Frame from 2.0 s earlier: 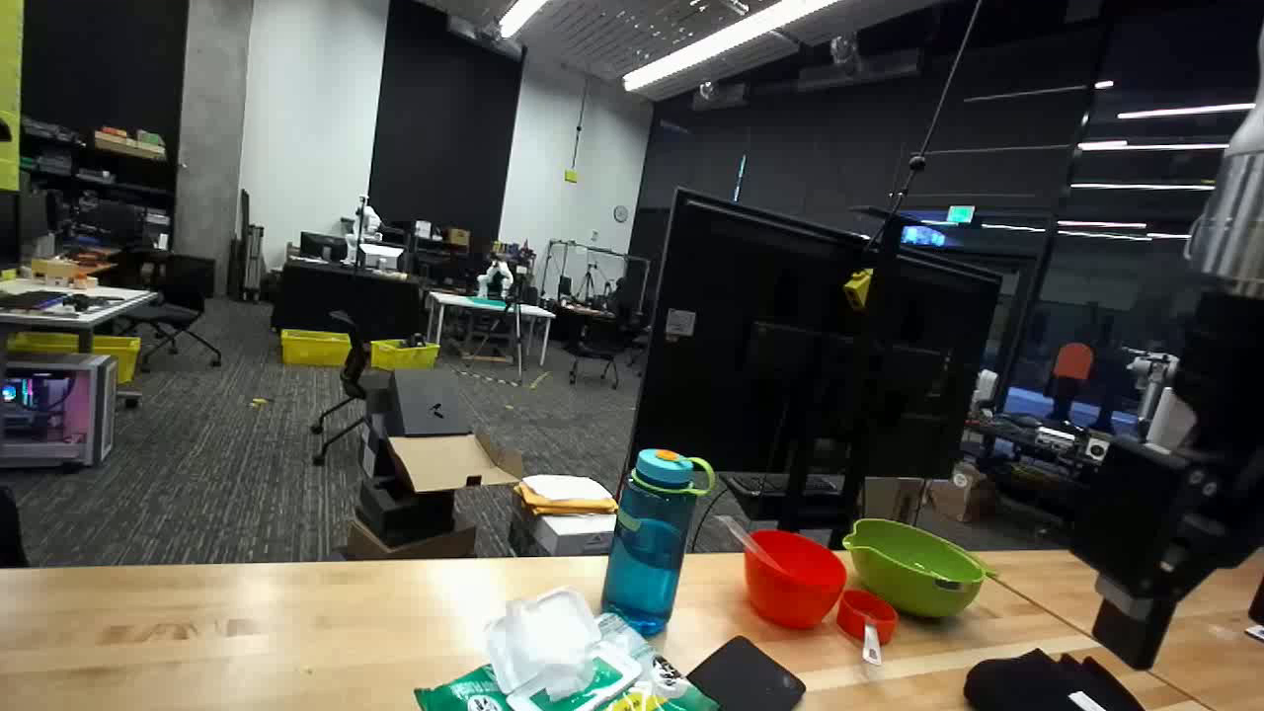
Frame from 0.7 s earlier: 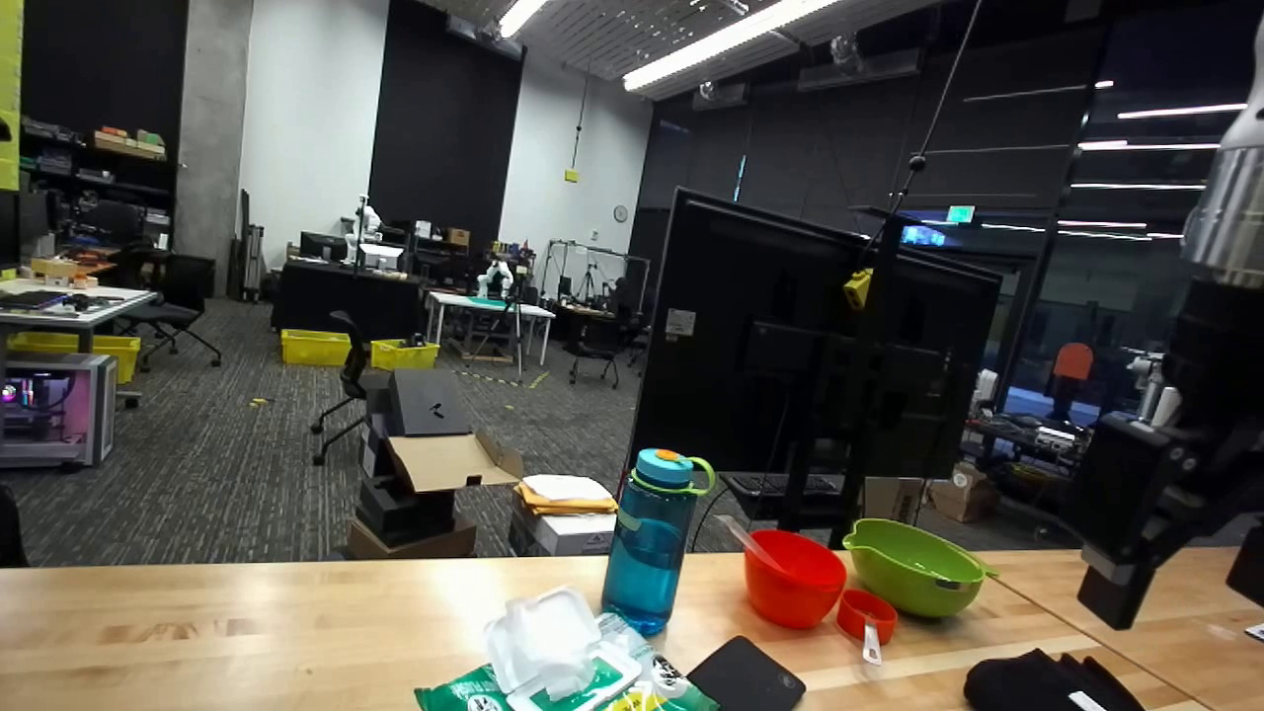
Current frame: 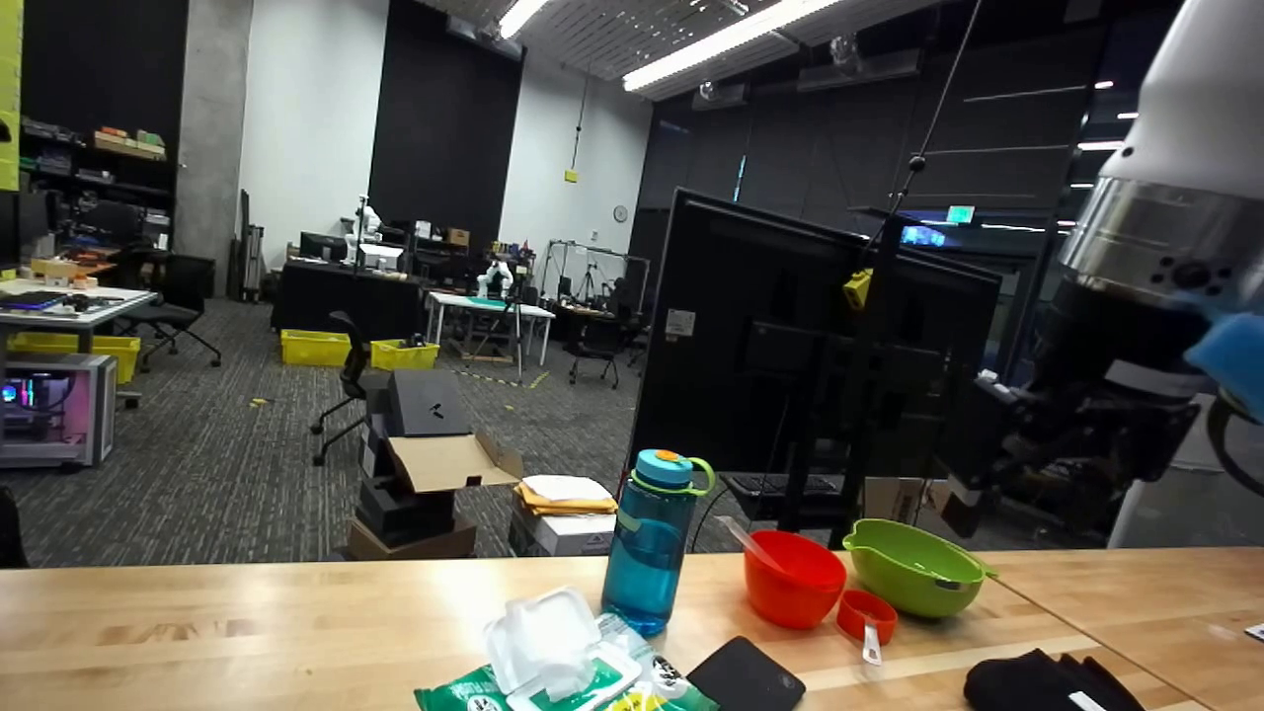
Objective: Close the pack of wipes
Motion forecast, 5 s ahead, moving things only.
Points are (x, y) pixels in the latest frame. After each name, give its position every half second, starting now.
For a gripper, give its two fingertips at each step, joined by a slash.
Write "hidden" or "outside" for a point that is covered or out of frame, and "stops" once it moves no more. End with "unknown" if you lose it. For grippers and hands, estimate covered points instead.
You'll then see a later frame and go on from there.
gripper: (1063, 523)/(960, 528) (945, 506)/(854, 504) (847, 494)/(762, 484) (772, 487)/(692, 474) (765, 486)/(686, 473) (765, 487)/(687, 474) (750, 496)/(675, 487) (702, 486)/(632, 481) (651, 496)/(581, 497) (616, 496)/(550, 502) (569, 502)/(504, 513)

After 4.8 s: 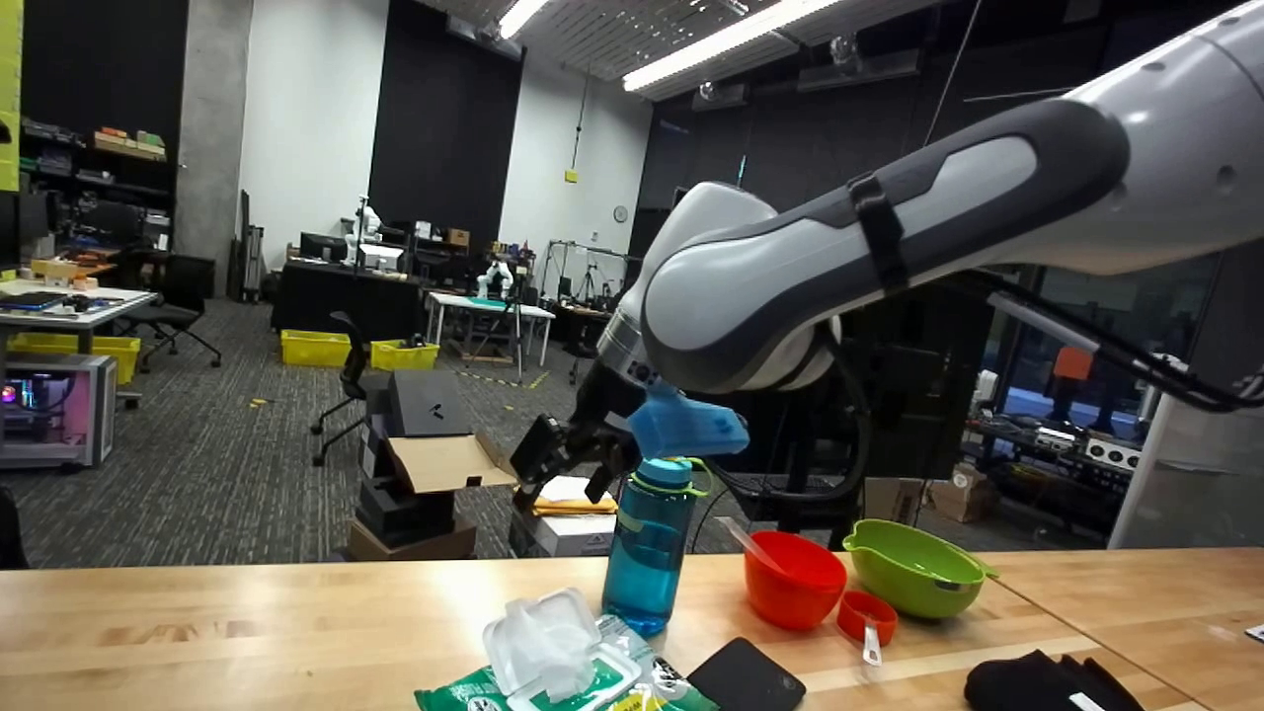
gripper: (588, 498)/(523, 507) (539, 514)/(473, 527) (506, 546)/(432, 565) (512, 559)/(438, 580) (523, 585)/(447, 610) (532, 598)/(456, 625) (538, 593)/(465, 623) (543, 593)/(471, 623) (548, 601)/(475, 632) (550, 582)/(477, 613) (556, 571)/(486, 602)

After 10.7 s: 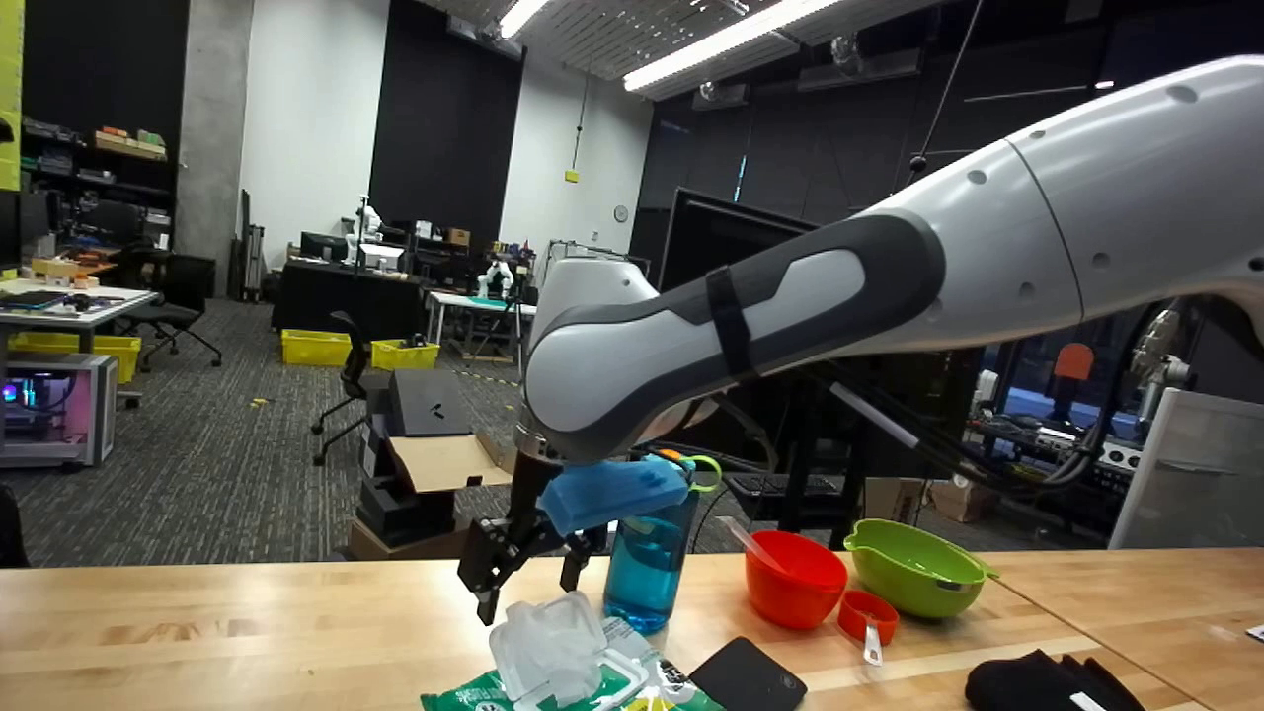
gripper: (564, 590)/(489, 617) (567, 583)/(490, 608) (573, 574)/(495, 598) (574, 580)/(495, 607) (586, 568)/(507, 601) (595, 566)/(516, 598) (587, 571)/(503, 603) (583, 580)/(498, 614) (573, 581)/(490, 618) stops

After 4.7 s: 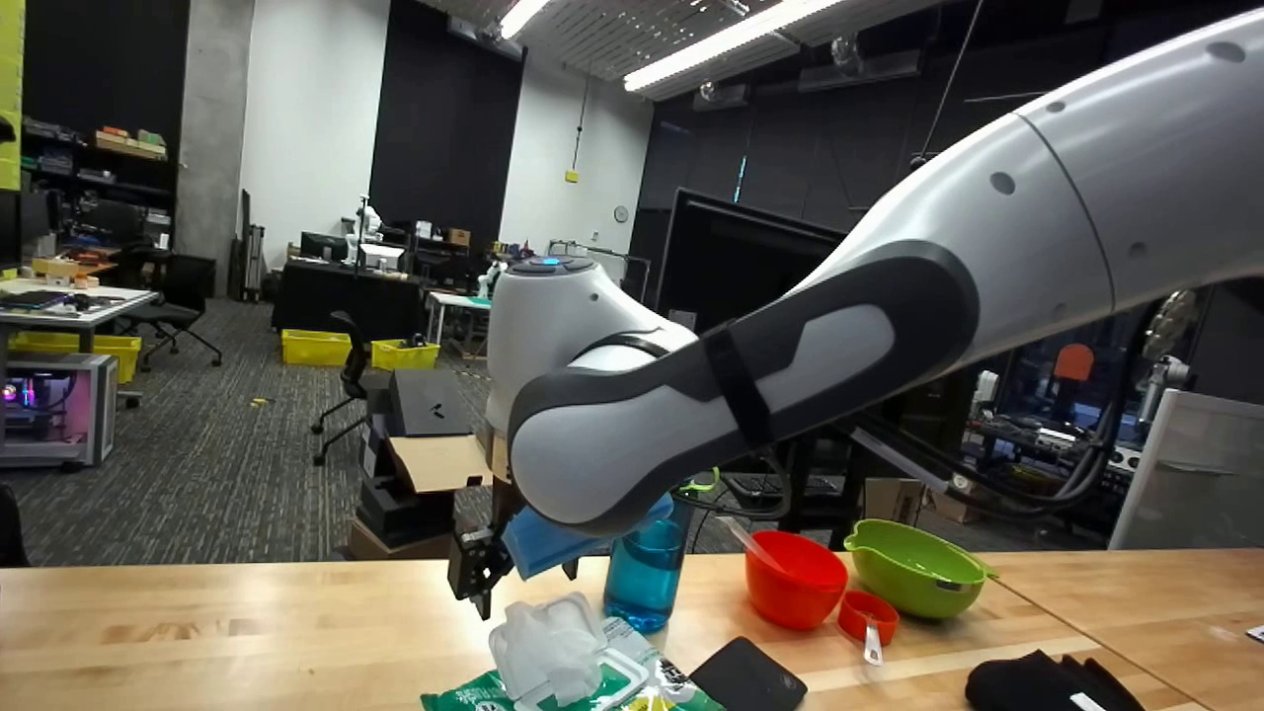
gripper: (565, 573)/(487, 609) (565, 583)/(488, 620) (565, 588)/(487, 625) (566, 598)/(484, 634) (566, 593)/(484, 628) (565, 598)/(481, 634) (585, 601)/(498, 636) (616, 603)/(526, 635) (645, 620)/(554, 652) (666, 637)/(574, 665) (694, 644)/(603, 669)

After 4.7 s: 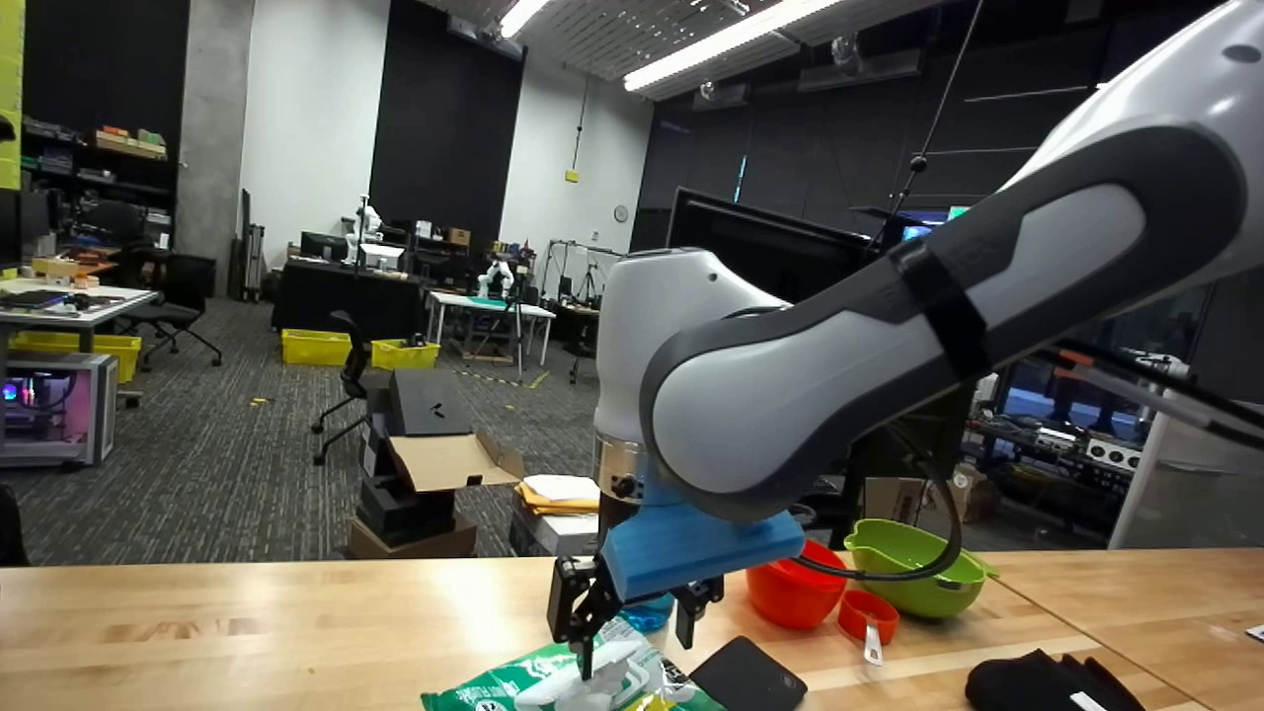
gripper: (679, 642)/(588, 669) (705, 649)/(616, 674) (721, 684)/(630, 709) (724, 684)/(634, 709) (726, 682)/(637, 706) (708, 669)/(618, 694) (690, 649)/(597, 673) (690, 634)/(600, 655) (698, 634)/(612, 656) (704, 641)/(620, 666) (704, 655)/(620, 680)

